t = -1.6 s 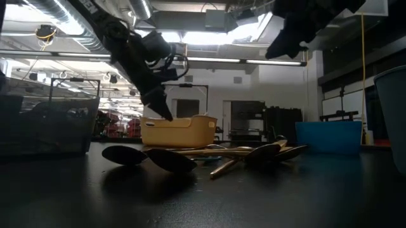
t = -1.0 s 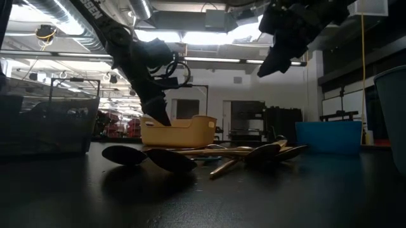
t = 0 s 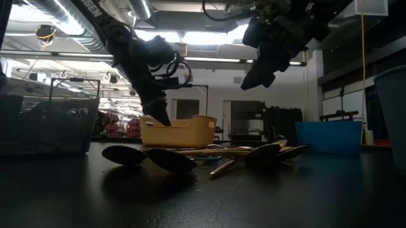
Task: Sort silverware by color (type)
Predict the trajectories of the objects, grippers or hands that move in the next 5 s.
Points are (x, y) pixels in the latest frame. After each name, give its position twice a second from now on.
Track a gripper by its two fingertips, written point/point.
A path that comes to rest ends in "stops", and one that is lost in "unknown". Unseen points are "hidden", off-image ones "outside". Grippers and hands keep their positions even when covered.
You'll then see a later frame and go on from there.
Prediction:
silver spoon: (204, 149) (204, 149) (204, 149) (204, 149) (204, 149) (204, 149) (204, 149) (204, 149) (204, 149) (211, 134) (237, 92)
left gripper: (169, 127)/(171, 125) (171, 116)/(173, 114) (173, 102)/(175, 100) (175, 75)/(177, 73) (176, 48)/(179, 46) (173, 39)/(176, 36) (167, 41)/(169, 39) (161, 44)/(163, 41) (156, 47)/(159, 44) (149, 54)/(152, 51) (142, 62)/(145, 59)
right gripper: (241, 87)/(244, 90) (239, 87)/(242, 90) (234, 86)/(237, 89) (215, 85)/(219, 89) (197, 84)/(200, 88) (190, 96)/(194, 101) (192, 118)/(196, 122) (195, 140)/(198, 144) (195, 149)/(198, 152) (200, 135)/(203, 137) (221, 94)/(224, 96)

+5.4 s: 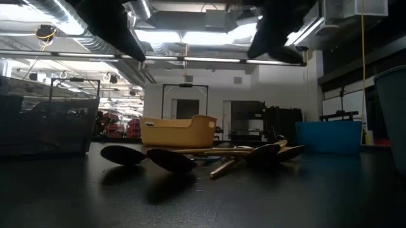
silver spoon: (266, 54) (297, 39) hidden hidden hidden hidden hidden hidden hidden hidden hidden
left gripper: (142, 62)/(145, 59) (143, 61)/(146, 58) (143, 61)/(146, 58) (143, 61)/(147, 58) (149, 55)/(152, 52) (155, 49)/(158, 45) (160, 44)/(163, 39) (171, 47)/(174, 43) (181, 51)/(184, 46) (183, 53)/(186, 48) (183, 54)/(186, 49)
right gripper: (247, 56)/(251, 59) (309, 35)/(313, 37) outside outside outside outside outside outside (362, 33)/(368, 46) (310, 52)/(318, 58) (252, 75)/(263, 75)

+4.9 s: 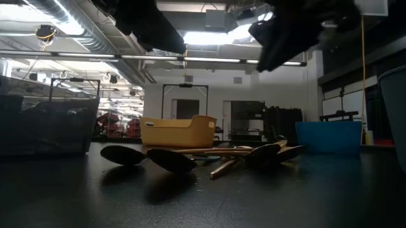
silver spoon: (241, 150) (241, 150) (241, 150) (241, 150) (241, 150) (241, 150) (242, 149) (245, 140) (251, 99) (271, 54) hidden
right gripper: (258, 70)/(268, 71) (231, 92)/(240, 92) (221, 131)/(230, 133) (219, 151)/(229, 153) (218, 151)/(227, 153) (224, 152)/(233, 153) (229, 151)/(235, 153) (235, 142)/(239, 144) (249, 100)/(253, 102) (274, 60)/(278, 62) outside

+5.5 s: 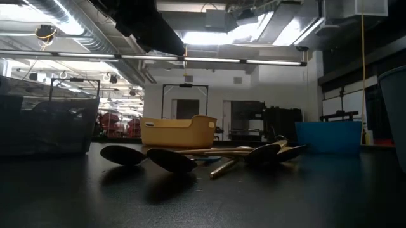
silver spoon: hidden (390, 16) (395, 51) hidden hidden hidden hidden hidden hidden hidden hidden
left gripper: (182, 56)/(185, 51) (182, 56)/(185, 51) (182, 56)/(185, 51) (182, 56)/(185, 51) (182, 56)/(185, 51) (182, 56)/(185, 51) (178, 54)/(188, 47) (163, 42)/(202, 25) (175, 33)/(216, 10) (190, 45)/(235, 34) (207, 82)/(235, 73)
right gripper: outside outside outside outside outside outside outside outside outside (321, 56)/(337, 61) (299, 68)/(309, 73)

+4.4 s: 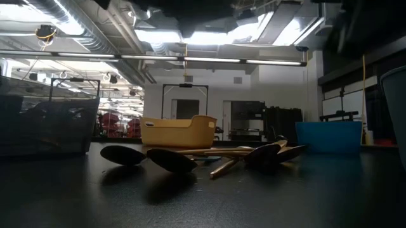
gold spoon: (232, 151) (232, 151) (232, 151) (232, 151) (234, 149) (237, 147) (239, 140) (217, 72) (115, 22) (87, 56) (59, 89)
left gripper: (187, 38)/(235, 27) (204, 75)/(235, 65) (221, 111)/(236, 103) (227, 139)/(236, 134) (227, 143)/(234, 139) (226, 147)/(232, 143) (227, 148)/(232, 143) (207, 78)/(213, 71) (108, 28)/(114, 23) (77, 60)/(82, 56) (47, 92)/(51, 88)
right gripper: (325, 54)/(343, 59) (303, 66)/(315, 70) (281, 78)/(287, 82) (272, 83)/(275, 86) stops

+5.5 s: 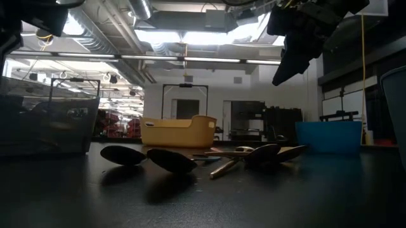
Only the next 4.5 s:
gold spoon: (30, 123) (30, 134) (30, 137) (30, 142) stops
left gripper: (16, 124)/(20, 120) (14, 131)/(20, 128) (8, 126)/(21, 121) (1, 104)/(14, 100) (1, 99)/(13, 94) (0, 79)/(8, 71) (33, 41)/(52, 34) (104, 11)/(117, 2) (138, 20)/(160, 13) (164, 35)/(199, 29)
right gripper: (272, 83)/(275, 86) (272, 83)/(275, 86) (272, 83)/(275, 86) (272, 83)/(275, 86) (272, 83)/(275, 86) (272, 83)/(275, 86) (283, 90)/(287, 93) (289, 94)/(293, 96) stops

